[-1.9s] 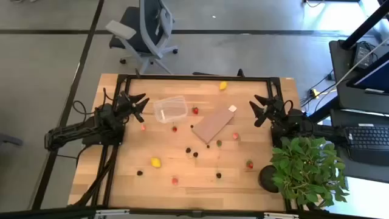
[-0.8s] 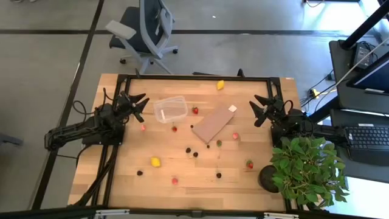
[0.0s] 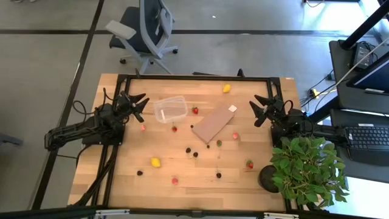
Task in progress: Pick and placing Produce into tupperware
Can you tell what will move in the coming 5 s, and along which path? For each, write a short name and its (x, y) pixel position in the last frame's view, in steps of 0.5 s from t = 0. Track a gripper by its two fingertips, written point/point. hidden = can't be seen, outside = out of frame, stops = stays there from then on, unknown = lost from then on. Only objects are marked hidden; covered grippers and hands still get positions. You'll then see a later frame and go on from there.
yellow lemon: (227, 88) (227, 89) (224, 87) (221, 85) (219, 84) (221, 85) (225, 88) (226, 88) (225, 88) (222, 85) (220, 85)
robot's left gripper: (147, 95)/(149, 98) (147, 95)/(149, 98) (145, 93)/(149, 97) (145, 93)/(149, 98) (143, 90)/(149, 98) (142, 91)/(147, 102) (134, 109)/(137, 119) (139, 117)/(143, 126) (139, 123)/(145, 130) (138, 129)/(145, 135) (141, 127)/(146, 133)

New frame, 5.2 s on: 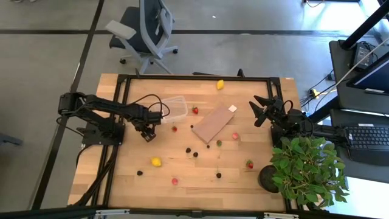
robot's left gripper: (142, 127)/(146, 132) (143, 128)/(146, 131) (146, 129)/(147, 131) (166, 108)/(167, 111) (171, 105)/(173, 108) (170, 104)/(172, 109) (175, 105)/(174, 115) (181, 121)/(172, 129) (180, 126)/(171, 130) stops

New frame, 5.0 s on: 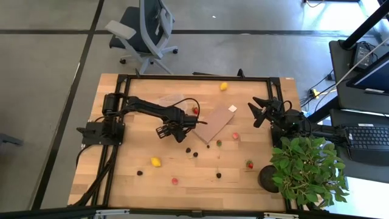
robot's left gripper: (177, 128)/(171, 131) (176, 128)/(172, 131) (176, 128)/(172, 130) (180, 128)/(178, 130) (174, 100)/(174, 103) (168, 105)/(168, 109) (170, 102)/(170, 108) (182, 87)/(183, 97) (203, 92)/(200, 102) (200, 104)/(197, 113) (198, 104)/(195, 113)

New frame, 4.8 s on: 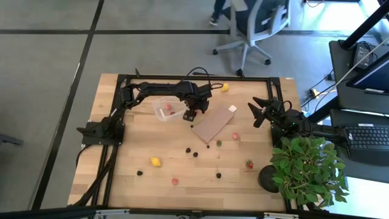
red strawberry: (195, 110) (195, 110) (195, 110) hidden hidden hidden hidden hidden (171, 109) stops
robot's left gripper: (197, 105)/(194, 114) (198, 107)/(195, 115) (197, 107)/(194, 115) (196, 108)/(194, 113) (195, 96)/(194, 101) (180, 92)/(181, 97) (171, 102)/(172, 107) (169, 103)/(171, 109) (181, 84)/(183, 93) (177, 71)/(180, 80) (172, 82)/(174, 91)

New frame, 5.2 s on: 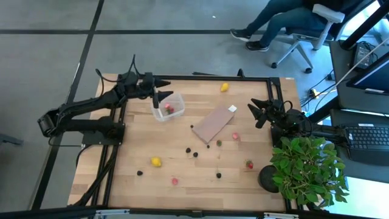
robot's left gripper: (171, 84)/(173, 92) (173, 85)/(175, 94) (181, 78)/(183, 88) (187, 75)/(191, 85) (188, 77)/(191, 87) (186, 82)/(190, 92) (185, 84)/(188, 94) (183, 81)/(187, 90) stops
robot's right gripper: (248, 104)/(251, 99) (248, 105)/(251, 99) (248, 105)/(252, 99) (245, 111)/(248, 104) (243, 107)/(247, 98) (234, 85)/(241, 79) (227, 85)/(233, 79) (223, 89)/(231, 81) (224, 82)/(233, 74) (221, 77)/(232, 70) (219, 88)/(229, 83)

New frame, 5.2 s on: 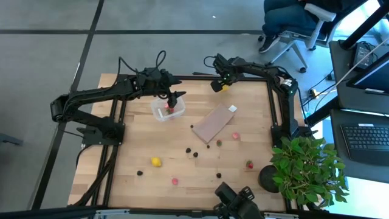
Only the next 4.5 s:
yellow lemon: (224, 87) (224, 87) (224, 87) hidden hidden hidden (175, 94) (176, 99) hidden (182, 102)
robot's left gripper: (182, 83)/(186, 92) (182, 83)/(186, 92) (182, 83)/(186, 92) (182, 83)/(186, 92) (182, 83)/(185, 92) (176, 72)/(180, 83) (158, 64)/(161, 75) (161, 67)/(163, 79) (161, 68)/(163, 80) (166, 78)/(168, 90)
robot's right gripper: (219, 89)/(229, 84) (218, 92)/(227, 86) (218, 91)/(226, 87) (220, 91)/(226, 88) (212, 97)/(217, 94) (181, 97)/(183, 91) (172, 99)/(174, 92) (174, 107)/(176, 101) (174, 106)/(177, 97) (193, 112)/(194, 103)

